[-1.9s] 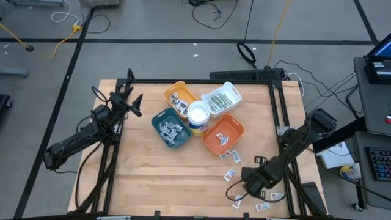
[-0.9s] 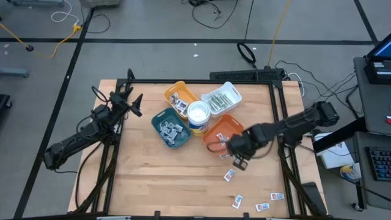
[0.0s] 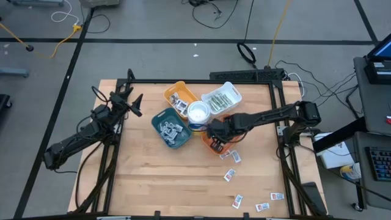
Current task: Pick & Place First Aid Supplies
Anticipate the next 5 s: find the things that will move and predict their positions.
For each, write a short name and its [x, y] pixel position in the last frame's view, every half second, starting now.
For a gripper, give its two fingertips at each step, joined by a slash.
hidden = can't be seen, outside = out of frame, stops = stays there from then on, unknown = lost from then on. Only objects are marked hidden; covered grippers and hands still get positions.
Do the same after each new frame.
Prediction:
robot's right gripper: [219, 135]/[219, 135] [217, 137]/[218, 136] [219, 148]/[221, 140] [224, 157]/[225, 148] [250, 183]/[248, 173] [274, 202]/[270, 192] [276, 199]/[274, 189] [273, 198]/[271, 189] [270, 192]/[270, 191] [265, 187]/[265, 187] [271, 175]/[271, 175]

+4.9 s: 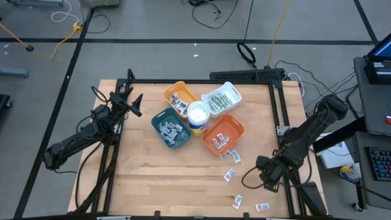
robot's right gripper: [270, 177]/[270, 177] [265, 163]/[265, 163] [239, 139]/[239, 139] [227, 128]/[227, 128] [220, 130]/[221, 130] [220, 138]/[223, 132] [231, 148]/[231, 140] [237, 164]/[236, 155] [259, 192]/[256, 183] [266, 208]/[263, 198] [262, 214]/[260, 205]

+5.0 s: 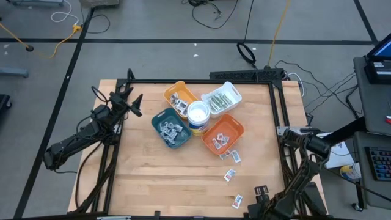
robot's right gripper: [262, 214]/[260, 205] [258, 208]/[258, 208] [257, 196]/[257, 196] [253, 179]/[253, 179] [236, 149]/[236, 149] [230, 125]/[230, 125] [223, 130]/[224, 130] [222, 135]/[225, 132] [224, 138]/[227, 132] [231, 150]/[231, 144] [238, 182]/[234, 176]

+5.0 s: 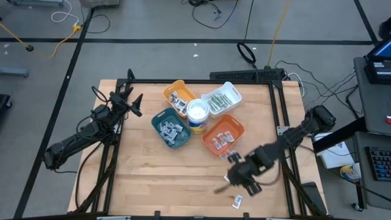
white ointment packet: [237, 201] [237, 201] [237, 201] [236, 202] [236, 204] hidden [235, 190] [237, 170] [230, 147] hidden hidden
robot's right gripper: [238, 182]/[234, 176] [246, 198]/[241, 193] [244, 201]/[239, 196] [241, 199]/[237, 194] [240, 204]/[237, 201] [238, 203]/[238, 203] [239, 189]/[239, 189] [245, 173]/[245, 173] [237, 146]/[237, 146] [229, 128]/[229, 128] [223, 131]/[223, 131]

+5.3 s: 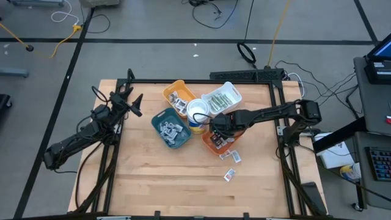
robot's right gripper: [222, 132]/[223, 131] [220, 136]/[223, 130] [224, 144]/[222, 137] [228, 163]/[224, 157] [235, 176]/[231, 170] [232, 177]/[228, 171] [230, 176]/[228, 174] [232, 175]/[232, 175] [234, 160]/[234, 160] [231, 145]/[231, 145] [227, 131]/[227, 131]

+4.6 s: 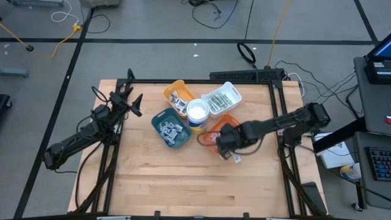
robot's right gripper: [231, 140]/[231, 140] [227, 130]/[227, 130] [224, 130]/[224, 130] [221, 133]/[226, 129] [229, 136]/[235, 133] [234, 151]/[240, 148] [234, 157]/[239, 154] [232, 158]/[237, 155] [235, 158]/[236, 158] [241, 156]/[241, 156] [249, 150]/[249, 150]

